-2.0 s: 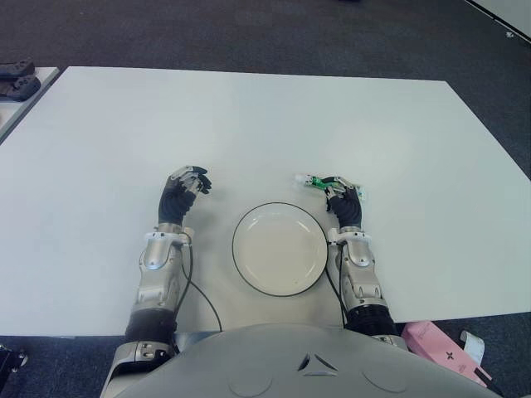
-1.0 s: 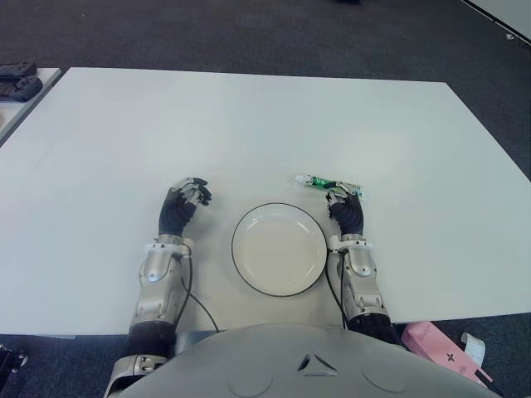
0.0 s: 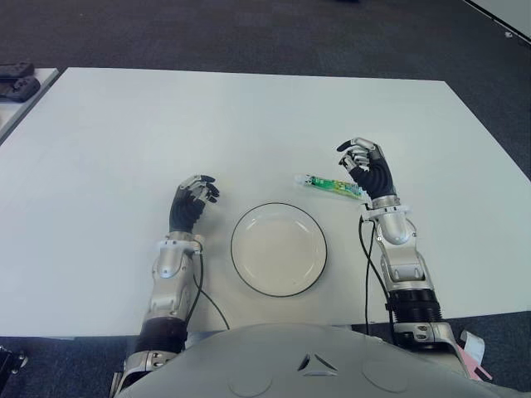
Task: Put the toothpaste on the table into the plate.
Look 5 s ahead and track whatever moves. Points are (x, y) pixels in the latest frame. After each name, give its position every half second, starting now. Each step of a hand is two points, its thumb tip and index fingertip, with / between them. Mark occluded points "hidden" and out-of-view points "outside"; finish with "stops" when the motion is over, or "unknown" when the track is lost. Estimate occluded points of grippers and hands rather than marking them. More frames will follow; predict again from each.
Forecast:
green toothpaste tube: (330, 186) (330, 186) (330, 186) (330, 186) (330, 186) (330, 186) (330, 186) (330, 186) (330, 184) (336, 177) (341, 172)
left robot hand: (206, 184)/(215, 180) (208, 183)/(217, 179) (207, 187)/(216, 183) (205, 189)/(215, 185) (205, 190)/(214, 186) (204, 191)/(213, 187) (203, 192)/(212, 188) stops
right robot hand: (343, 159)/(337, 150) (341, 132)/(346, 104) (328, 148)/(325, 123) (317, 170)/(316, 150) (316, 185)/(310, 167) (318, 190)/(311, 169) (319, 192)/(313, 168) (316, 191)/(311, 171) (317, 190)/(315, 170) (323, 185)/(318, 170) (327, 179)/(321, 167)

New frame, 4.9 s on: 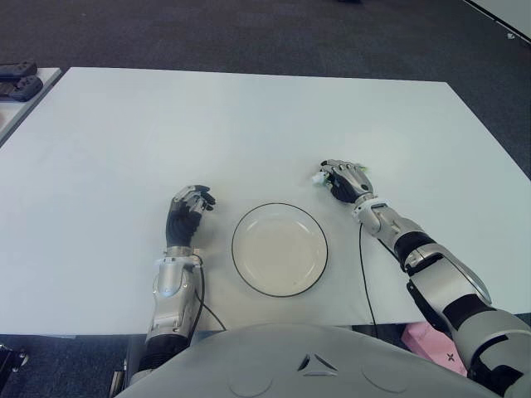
green toothpaste tube: (340, 173) (342, 166) (342, 154) (338, 137) (325, 153) (310, 177) (300, 197) (295, 214) (291, 225) (286, 235) (284, 241)
right robot hand: (326, 181)/(320, 169) (333, 170)/(324, 158) (336, 157)/(325, 145) (335, 139)/(320, 129) (323, 160)/(305, 154) (309, 191)/(286, 191) (301, 209)/(279, 212) (297, 226)/(278, 232) (293, 237)/(271, 229) (288, 248)/(262, 221) (287, 254)/(258, 211)

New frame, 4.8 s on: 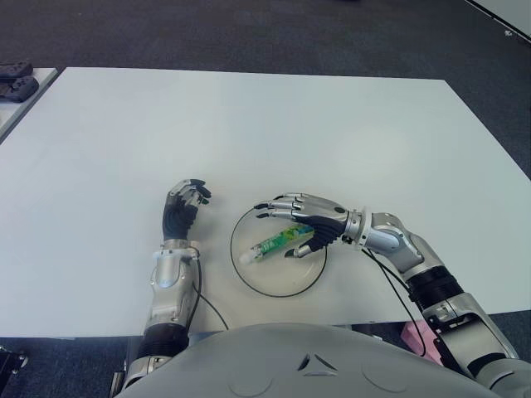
right robot hand: (285, 255)/(256, 216) (290, 252)/(261, 204) (294, 250)/(265, 192) (302, 210)/(290, 154) (321, 171)/(319, 141) (338, 163)/(333, 152) (342, 169)/(333, 164) (337, 183)/(331, 178) stops

